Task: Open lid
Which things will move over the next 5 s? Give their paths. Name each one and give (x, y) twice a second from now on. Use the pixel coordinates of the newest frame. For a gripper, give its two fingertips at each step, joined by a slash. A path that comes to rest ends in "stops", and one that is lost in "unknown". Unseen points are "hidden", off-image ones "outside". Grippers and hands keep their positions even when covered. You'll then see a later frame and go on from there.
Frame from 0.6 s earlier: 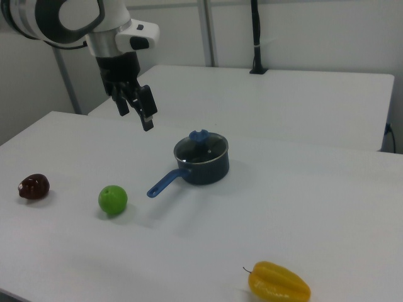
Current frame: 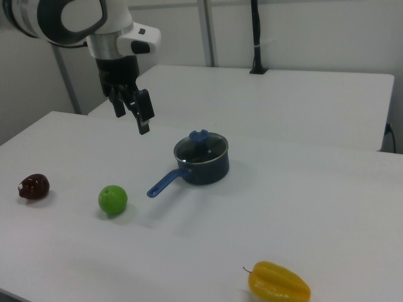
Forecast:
gripper: (145, 132)/(124, 116) (145, 132)/(123, 116) (150, 130)/(134, 113) (164, 130)/(155, 111) (189, 137)/(184, 120) (196, 137)/(194, 119) (202, 135)/(200, 116) (203, 139)/(201, 121) (202, 145)/(200, 128) (204, 145)/(202, 132) (205, 142)/(203, 131)

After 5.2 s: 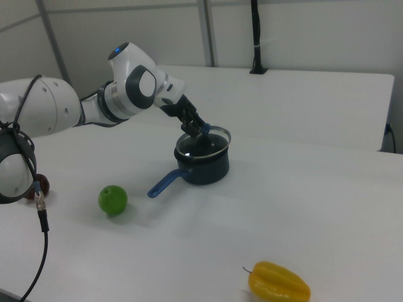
glass lid with blue knob: (203, 141) (229, 150) (255, 159) (268, 171) (274, 185) (280, 199) (282, 204) stops
gripper: (207, 137)/(205, 125) (220, 126)/(218, 113) (257, 150)/(255, 137) (286, 176)/(283, 160) (288, 199)/(284, 184) (288, 200)/(284, 185) (289, 202)/(285, 184) (280, 178)/(276, 154) (211, 150)/(205, 133) (148, 126)/(133, 114) (134, 132)/(112, 123)

